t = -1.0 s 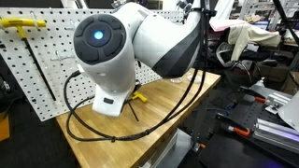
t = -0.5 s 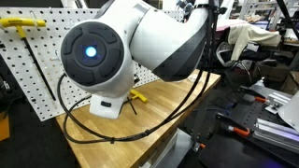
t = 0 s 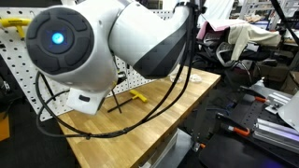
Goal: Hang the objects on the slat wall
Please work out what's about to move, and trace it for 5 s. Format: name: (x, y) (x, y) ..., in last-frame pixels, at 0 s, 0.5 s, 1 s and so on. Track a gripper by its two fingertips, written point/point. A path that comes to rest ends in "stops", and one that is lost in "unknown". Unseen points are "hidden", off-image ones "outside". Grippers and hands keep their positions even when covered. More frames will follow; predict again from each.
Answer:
yellow T-handle hex key: (111, 86) (103, 78) (104, 72) hidden (88, 52) (85, 48) (84, 46) (84, 46) (81, 44) (78, 35) (77, 30)
gripper: (109, 88)/(111, 87) (101, 81)/(103, 79) (103, 74)/(104, 72) (107, 66)/(108, 65) (93, 55)/(95, 55) (82, 43)/(84, 42) (82, 41)/(85, 41) (83, 41)/(85, 40) (81, 41)/(84, 40) (73, 29)/(76, 28) (74, 24)/(76, 24)

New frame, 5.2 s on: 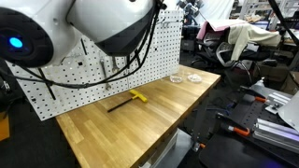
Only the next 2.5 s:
yellow T-handle hex key: (78, 29) (84, 33) (87, 35) (88, 36) stops
gripper: (74, 24)/(76, 24) (81, 29)/(83, 28) (82, 32)/(89, 31) (76, 36)/(96, 33) (63, 29)/(92, 27) (77, 31)/(109, 28)

